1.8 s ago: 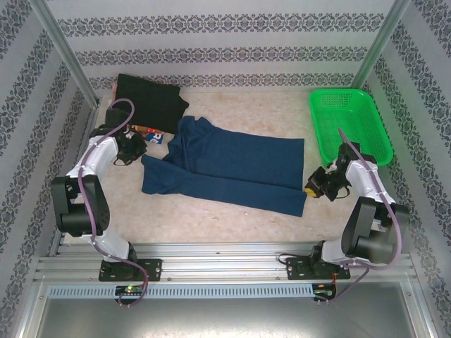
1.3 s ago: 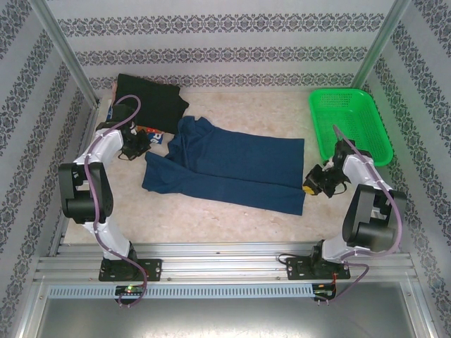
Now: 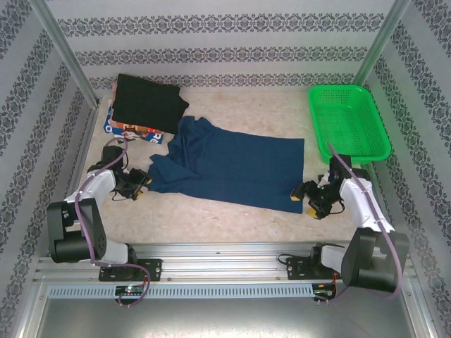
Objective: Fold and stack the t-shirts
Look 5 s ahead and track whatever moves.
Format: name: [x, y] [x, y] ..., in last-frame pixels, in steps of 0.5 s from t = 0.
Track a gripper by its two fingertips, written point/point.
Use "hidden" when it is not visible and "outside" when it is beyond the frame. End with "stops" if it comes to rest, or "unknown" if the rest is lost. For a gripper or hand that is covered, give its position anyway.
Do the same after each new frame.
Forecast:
navy blue t-shirt: [225, 168] [225, 168] [223, 171] [221, 175] stops
robot's left gripper: [142, 191]/[149, 182] [149, 183]/[150, 181] [139, 193]/[140, 191] [133, 213]/[140, 203] [146, 188]/[161, 178] [162, 213]/[171, 202] [162, 206]/[168, 197] [155, 196]/[163, 184] [173, 161]/[182, 157] [167, 161]/[177, 159] [165, 161]/[174, 161]
robot's right gripper: [293, 199]/[306, 212] [291, 199]/[301, 209] [294, 206]/[295, 207] [299, 205]/[304, 209] [290, 175]/[311, 187] [279, 172]/[300, 181] stops

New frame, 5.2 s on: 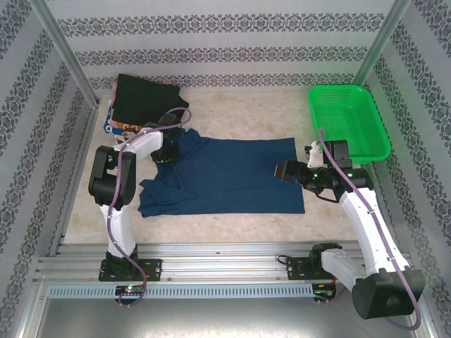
navy blue t-shirt: [221, 176] [220, 176] [218, 175] [218, 175] [216, 176] [214, 176] [208, 177] [202, 178] stops
robot's left gripper: [164, 162]/[170, 162] [153, 156]/[155, 156] [144, 154]/[147, 154] [129, 151]/[147, 147] [149, 180]/[161, 177] [140, 184]/[151, 182] [122, 186]/[138, 184] [111, 185]/[131, 182] [111, 182]/[130, 178] [110, 187]/[127, 184] [96, 184]/[116, 181]
robot's right gripper: [277, 173]/[297, 181] [277, 173]/[297, 181] [276, 172]/[296, 181] [274, 172]/[294, 180] [271, 171]/[290, 180] [271, 171]/[289, 179] [270, 172]/[289, 180] [269, 171]/[288, 180] [254, 191]/[272, 197] [251, 193]/[262, 197] [263, 196]/[272, 197]

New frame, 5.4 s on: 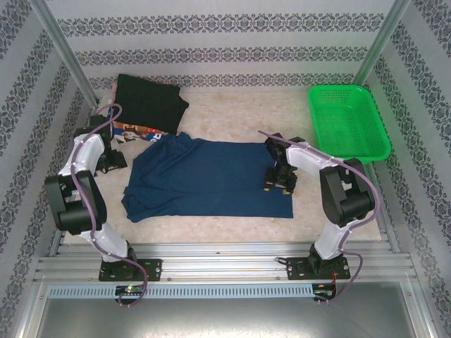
robot's left gripper: [98, 175]/[119, 169] [136, 198]/[149, 190] [151, 208]/[158, 202] [150, 205]/[154, 202] [153, 199]/[153, 199] [158, 177]/[158, 177] [165, 170]/[166, 169] [124, 179]/[143, 161] [122, 214]/[134, 198] [126, 202]/[128, 199] [117, 206]/[118, 203]
robot's right gripper: [269, 189]/[283, 192] [256, 172]/[279, 175] [253, 176]/[275, 178] [248, 175]/[269, 175] [247, 178]/[267, 178] [247, 177]/[267, 177] [247, 178]/[267, 178] [251, 191]/[273, 193] [256, 199]/[279, 202] [261, 201]/[284, 204] [264, 202]/[286, 204]

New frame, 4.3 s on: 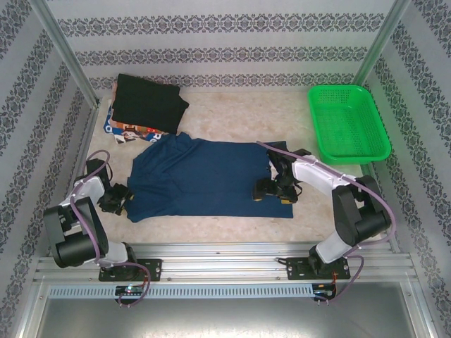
navy blue t-shirt: [205, 178] [204, 179] [202, 181] [202, 181] [202, 181] [202, 184] [203, 193] [203, 197] stops
robot's left gripper: [124, 208]/[130, 199] [119, 202]/[120, 201] [107, 197]/[116, 185] [151, 185]/[165, 177] [149, 207]/[161, 197] [148, 211]/[159, 199] [151, 221]/[160, 209] [146, 210]/[162, 191] [155, 147]/[177, 136] [150, 142]/[171, 136] [147, 141]/[164, 138]
robot's right gripper: [258, 199]/[281, 202] [263, 202]/[285, 205] [266, 190]/[290, 193] [274, 143]/[292, 150] [263, 151]/[279, 157] [259, 180]/[275, 186] [263, 196]/[281, 199] [265, 172]/[285, 177] [278, 155]/[293, 161] [276, 156]/[286, 160] [279, 159]/[280, 159]

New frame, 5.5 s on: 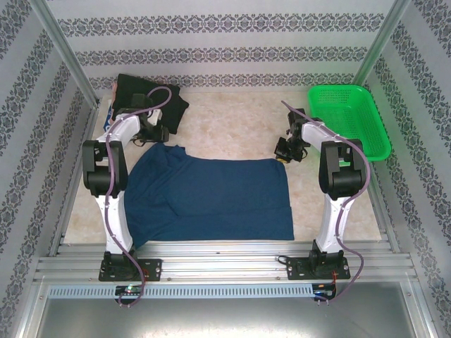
robot's left gripper: [153, 139]/[165, 139] [157, 143]/[167, 144] [163, 146]/[163, 146] [153, 135]/[153, 135] [152, 143]/[152, 143] [148, 152]/[148, 152] [145, 164]/[145, 164] [144, 178]/[145, 178] [147, 180]/[147, 180] [146, 183]/[146, 183] [142, 191]/[142, 191]
robot's right gripper: [280, 160]/[280, 160] [280, 160]/[280, 160] [280, 160]/[280, 160] [279, 151]/[280, 151] [279, 153]/[279, 153] [281, 162]/[281, 162] [283, 169]/[284, 169] [285, 175]/[285, 175] [285, 177]/[285, 177] [286, 183]/[286, 184] [286, 185]/[287, 186]

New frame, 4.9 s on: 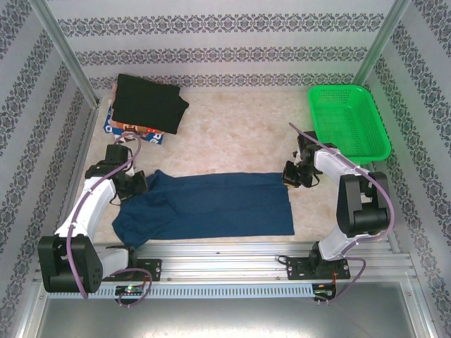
navy blue t-shirt: [202, 206] [202, 208] [202, 208] [202, 208] [202, 208] [203, 207] [208, 197] [211, 191] stops
robot's left gripper: [143, 189]/[143, 189] [138, 192]/[138, 192] [133, 197]/[133, 197] [128, 209]/[135, 204] [120, 195]/[136, 181] [130, 188]/[146, 179] [142, 186]/[146, 184] [145, 169]/[156, 163] [154, 141]/[168, 136] [164, 156]/[174, 155] [168, 160]/[174, 160]
robot's right gripper: [286, 183]/[286, 183] [287, 189]/[287, 190] [287, 193]/[287, 193] [285, 196]/[288, 197] [285, 184]/[298, 189] [276, 180]/[287, 184] [288, 172]/[289, 172] [292, 164]/[298, 166] [283, 143]/[303, 148] [278, 151]/[297, 157] [271, 153]/[290, 156]

